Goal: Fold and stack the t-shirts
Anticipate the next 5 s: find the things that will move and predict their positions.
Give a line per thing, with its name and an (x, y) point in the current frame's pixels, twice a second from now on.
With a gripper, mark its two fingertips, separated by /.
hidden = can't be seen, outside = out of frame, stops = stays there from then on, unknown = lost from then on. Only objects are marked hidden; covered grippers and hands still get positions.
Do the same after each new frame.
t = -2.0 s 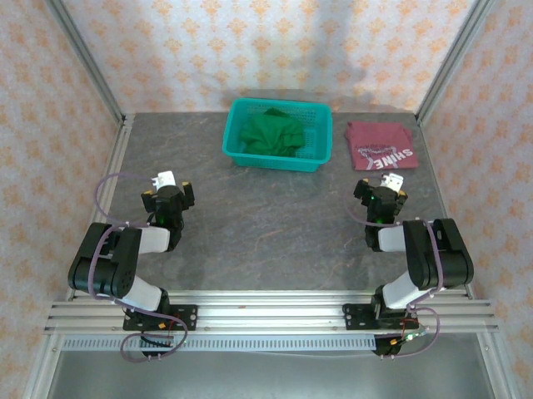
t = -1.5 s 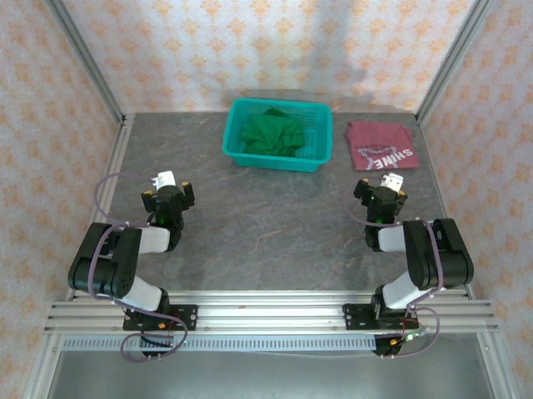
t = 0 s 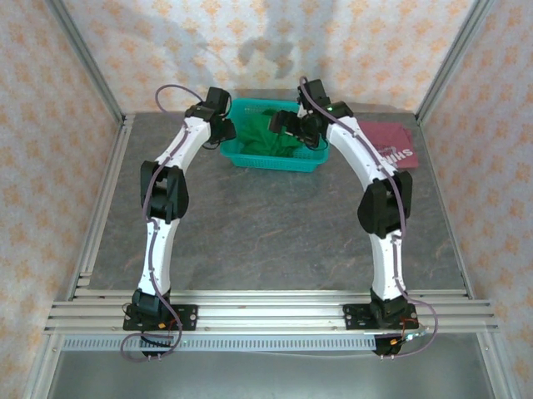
green t-shirt: (270, 135) (269, 155) (270, 146) (272, 92) (274, 85) (272, 154) (272, 195) (272, 195) (272, 195) (274, 194) (274, 180)
teal plastic basket: (274, 135) (275, 152) (253, 159) (196, 153) (157, 146) (152, 142) (148, 139) stops
robot's left gripper: (219, 138)/(228, 135) (222, 158)/(225, 157) (219, 181)/(222, 180) (176, 183)/(178, 181) (136, 181)/(138, 178) (138, 179)/(141, 168) (132, 147)/(147, 118) (214, 206)/(236, 197) (240, 231)/(255, 225) (248, 224)/(248, 224) (241, 205)/(241, 205)
robot's right gripper: (274, 130)/(300, 139) (267, 140)/(292, 147) (261, 166)/(274, 167) (253, 100)/(255, 101) (288, 78)/(290, 79) (289, 173)/(291, 173) (267, 149)/(288, 157) (302, 203)/(318, 210) (294, 210)/(301, 216) (296, 213)/(303, 218) (301, 202)/(301, 202)

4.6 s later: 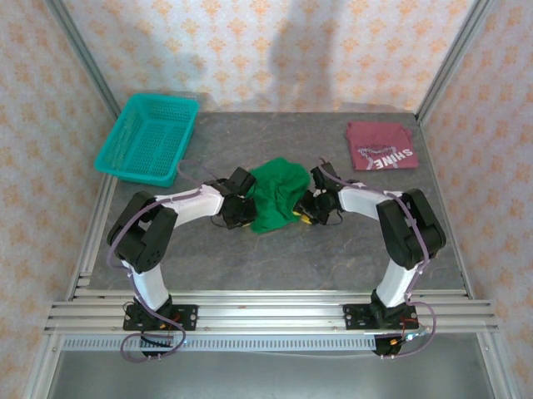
green t-shirt: (275, 194) (274, 176) (267, 173) (256, 180) (245, 186) (256, 192) (272, 198) (278, 204) (278, 209) stops
robot's left gripper: (250, 221)/(250, 221) (234, 187)/(234, 187) (193, 124)/(193, 124) (193, 108)/(193, 108) (192, 203)/(192, 203) (182, 216)/(182, 216) (174, 199)/(174, 199) (163, 216)/(180, 200) (218, 227)/(237, 217) (231, 228)/(244, 222) (232, 224)/(236, 222)
robot's right gripper: (296, 213)/(302, 218) (305, 192)/(305, 192) (371, 142)/(371, 142) (390, 131)/(390, 131) (315, 187)/(326, 196) (301, 201)/(310, 207) (347, 179)/(347, 179) (365, 212)/(365, 212) (361, 219)/(361, 219) stops

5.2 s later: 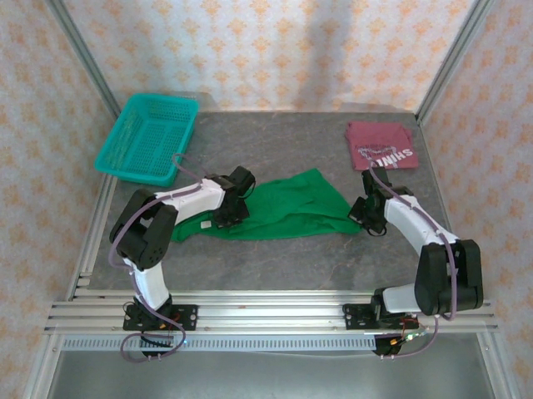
green t-shirt: (279, 211) (279, 209) (279, 210) (278, 210) (278, 210) (274, 208) (278, 181) (285, 148) (287, 160) (298, 189) (291, 185)
robot's left gripper: (234, 222)/(234, 222) (235, 193)/(235, 193) (236, 197)/(236, 197) (233, 192)/(233, 192) (233, 193)/(233, 193) (226, 188)/(226, 188) (207, 145)/(207, 145) (181, 98)/(181, 98) (165, 108)/(165, 108) (197, 113)/(197, 113) (214, 122)/(242, 112)
robot's right gripper: (360, 222)/(360, 222) (358, 213)/(370, 220) (360, 214)/(371, 221) (360, 220)/(368, 225) (359, 227)/(366, 232) (363, 214)/(363, 214) (383, 147)/(383, 147) (405, 111)/(405, 111) (424, 106)/(424, 106) (401, 103)/(401, 103) (369, 111)/(382, 122)

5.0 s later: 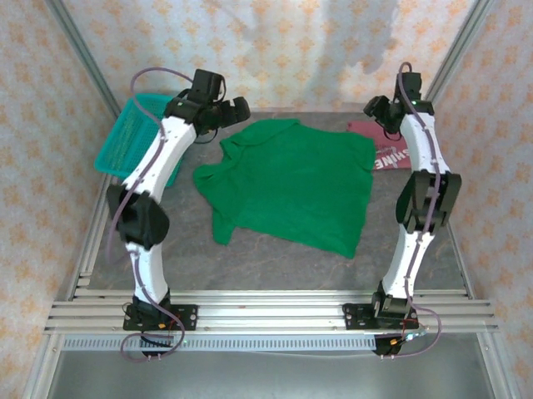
green t-shirt: (291, 185) (291, 185) (291, 185) (294, 184) (298, 183) (300, 180) stops
robot's left gripper: (214, 122)/(242, 112) (193, 222)/(215, 213) (208, 231)/(220, 225) (218, 211)/(218, 211) (225, 201)/(225, 201) (252, 190)/(254, 191) (257, 187)/(278, 190) (237, 219)/(252, 212) (248, 212)/(257, 206) (251, 211)/(258, 206) (252, 210)/(258, 206)
robot's right gripper: (369, 111)/(382, 122) (364, 208)/(377, 222) (354, 239)/(364, 250) (349, 241)/(358, 252) (335, 257)/(345, 265) (348, 244)/(348, 244) (348, 240)/(348, 240) stops

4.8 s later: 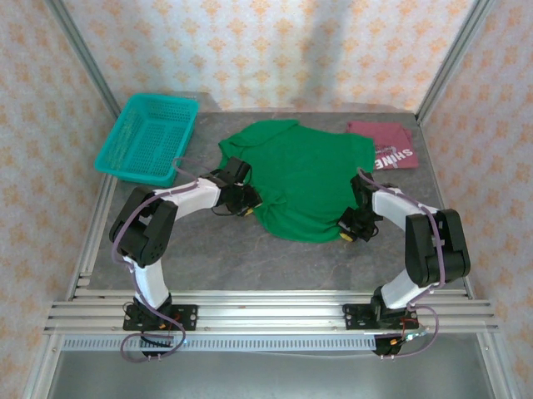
green t-shirt: (301, 178) (301, 178) (301, 178) (301, 178) (301, 178) (290, 162) (280, 137) (290, 127) (299, 118) (303, 92) (292, 114)
robot's left gripper: (253, 208)/(259, 204) (251, 211)/(257, 207) (252, 210)/(258, 206) (253, 207)/(259, 203) (255, 209)/(255, 209) (245, 165)/(245, 165) (171, 78)/(171, 78) (139, 22)/(139, 22) (185, 16)/(185, 16) (174, 6)/(174, 6) (195, 91)/(195, 91)
robot's right gripper: (346, 237)/(346, 237) (346, 237)/(346, 237) (344, 237)/(344, 237) (343, 237)/(343, 237) (343, 236)/(343, 236) (352, 199)/(352, 199) (399, 139)/(399, 139) (456, 101)/(456, 101) (406, 80)/(406, 80) (412, 45)/(412, 45) (392, 128)/(392, 128)

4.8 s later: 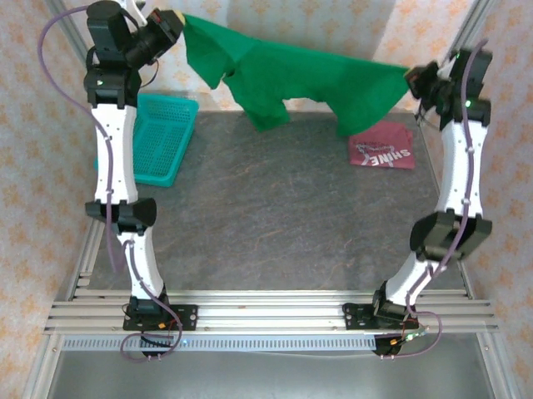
green t-shirt: (296, 75) (286, 173) (283, 185) (281, 197) (275, 196) (270, 190) stops
robot's left gripper: (179, 16)/(179, 16) (178, 228)/(186, 224) (169, 206)/(192, 188) (206, 185)/(223, 176) (198, 173)/(212, 164) (201, 159)/(219, 150) (202, 140)/(226, 127) (178, 249)/(200, 237) (185, 280)/(201, 269) (195, 275)/(207, 269) (210, 261)/(210, 261)
robot's right gripper: (408, 75)/(408, 75) (374, 216)/(377, 222) (376, 198)/(385, 218) (351, 183)/(360, 196) (354, 186)/(359, 194) (354, 186)/(360, 195) (363, 188)/(377, 204) (349, 227)/(361, 241) (347, 225)/(359, 239) (346, 229)/(359, 242) (348, 238)/(359, 250)

